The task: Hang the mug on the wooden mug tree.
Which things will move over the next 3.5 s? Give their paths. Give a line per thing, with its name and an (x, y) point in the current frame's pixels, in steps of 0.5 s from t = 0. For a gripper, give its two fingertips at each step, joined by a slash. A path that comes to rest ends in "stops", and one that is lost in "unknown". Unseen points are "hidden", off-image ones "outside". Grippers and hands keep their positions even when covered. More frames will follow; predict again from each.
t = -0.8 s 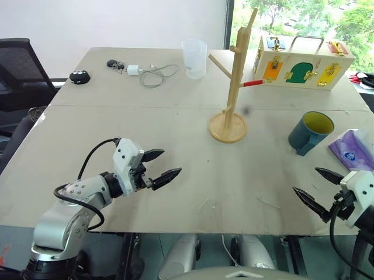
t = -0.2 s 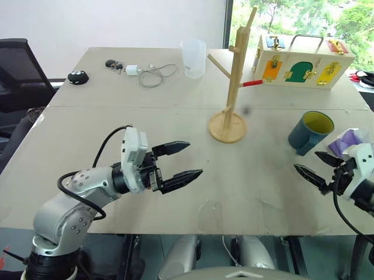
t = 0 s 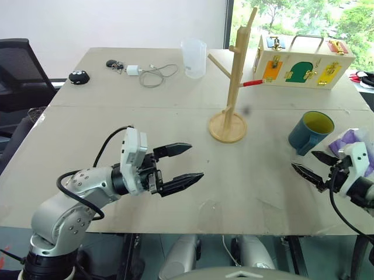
blue mug with yellow-green interior: (311, 132) (311, 132) (312, 134) (311, 135) (308, 85) (280, 75) (268, 91) (255, 107)
left gripper: (192, 146)/(204, 174) (196, 150)/(205, 183) (194, 149)/(204, 181) (192, 147)/(202, 178) (185, 129)/(200, 156) (172, 125)/(187, 152) (171, 130)/(187, 155) (171, 135)/(188, 159)
right gripper: (311, 152)/(291, 163) (299, 142)/(280, 155) (296, 144)/(287, 150) (293, 146)/(289, 147) (286, 101)/(283, 103) (262, 96)/(259, 97) (267, 101)/(259, 111) (271, 107)/(260, 125)

